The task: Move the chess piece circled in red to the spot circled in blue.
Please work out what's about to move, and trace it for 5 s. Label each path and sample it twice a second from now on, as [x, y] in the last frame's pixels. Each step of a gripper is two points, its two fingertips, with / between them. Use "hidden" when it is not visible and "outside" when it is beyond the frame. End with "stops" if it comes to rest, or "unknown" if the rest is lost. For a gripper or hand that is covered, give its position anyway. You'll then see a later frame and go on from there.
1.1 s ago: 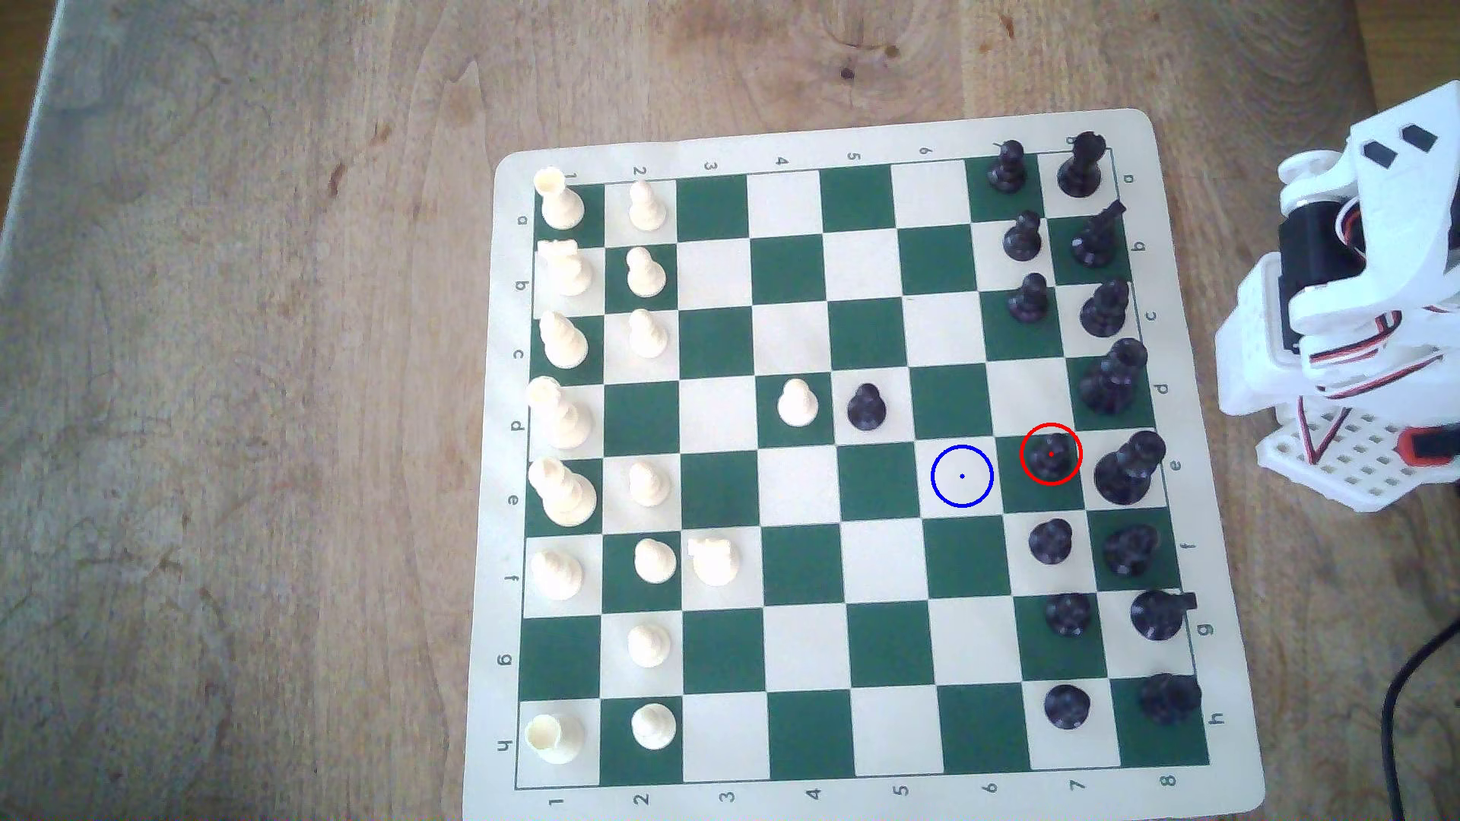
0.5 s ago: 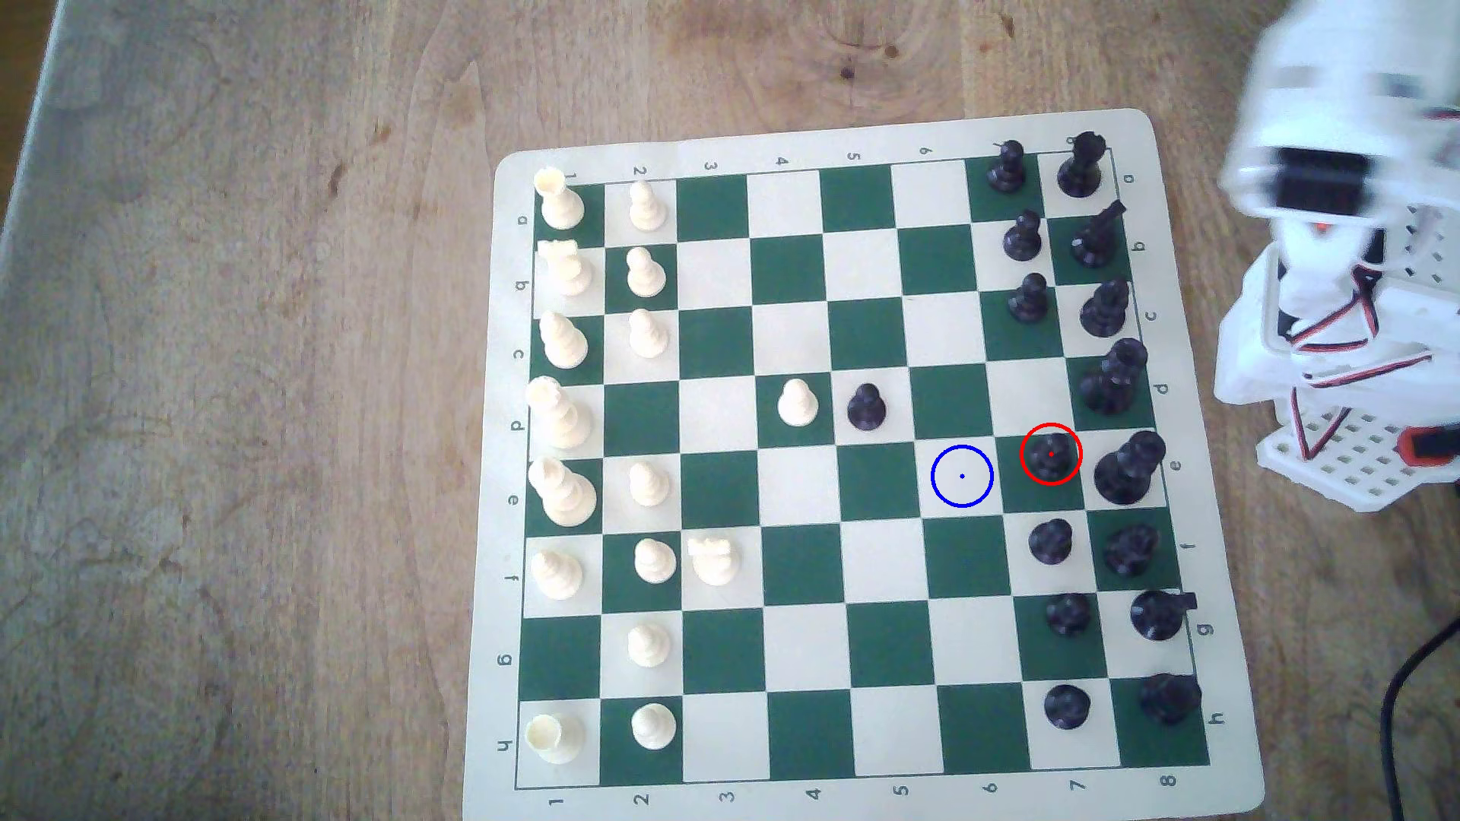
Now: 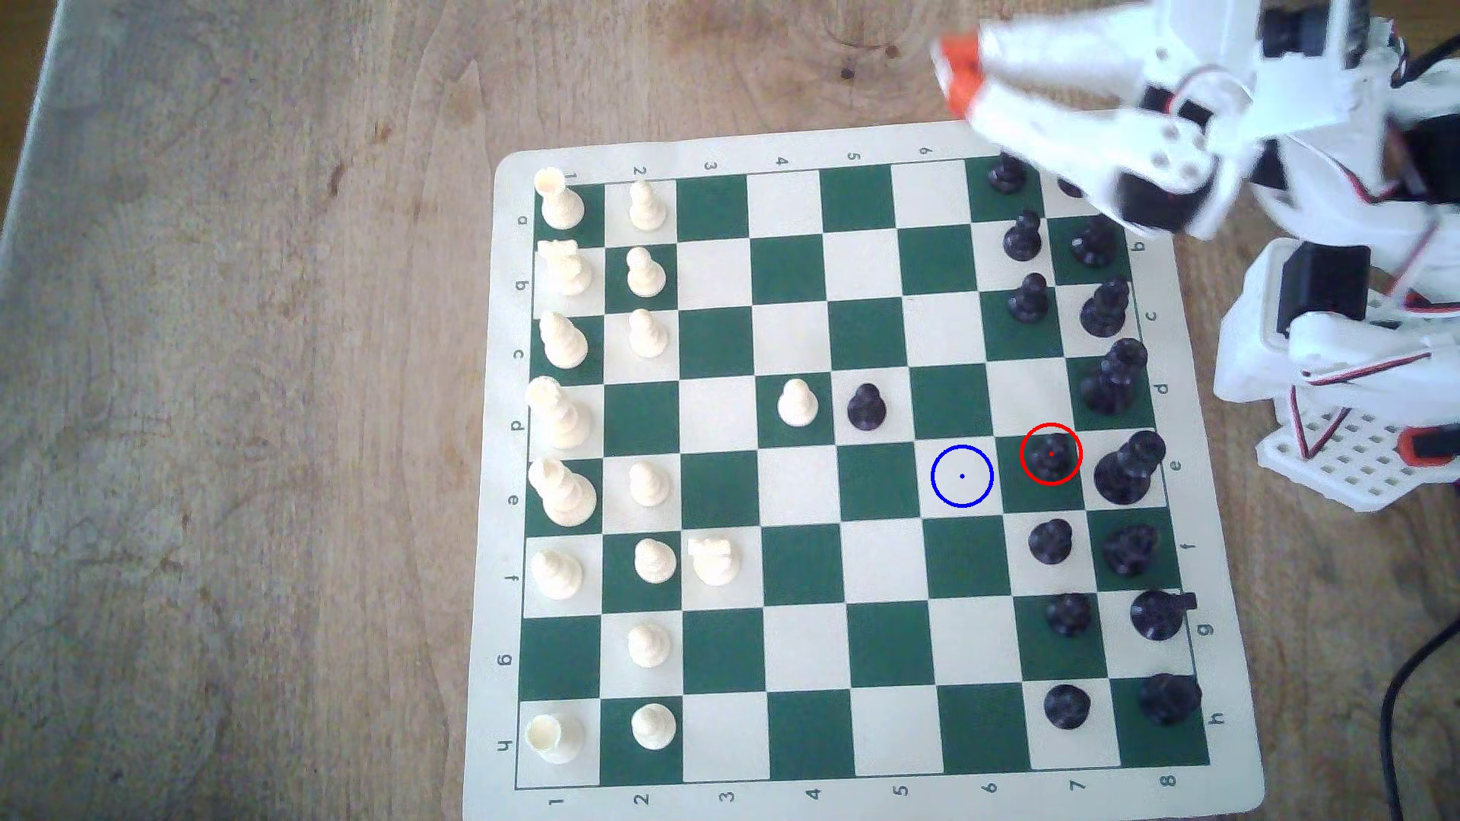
black pawn: [1047, 456] [1047, 456] [1047, 456] [1047, 456] [1047, 456] [1046, 455] [1045, 454] [1043, 452] [958, 472] stops
gripper: [949, 116]/[949, 115] [1093, 384]/[1090, 364] [1097, 446]/[1087, 411] [1077, 459]/[1065, 422] [1051, 460]/[1040, 429] [1059, 465]/[1049, 438] [1053, 467]/[1047, 452] [1045, 466]/[1041, 454] [952, 487]/[949, 474] [962, 493]/[959, 480] [956, 487]/[951, 464]

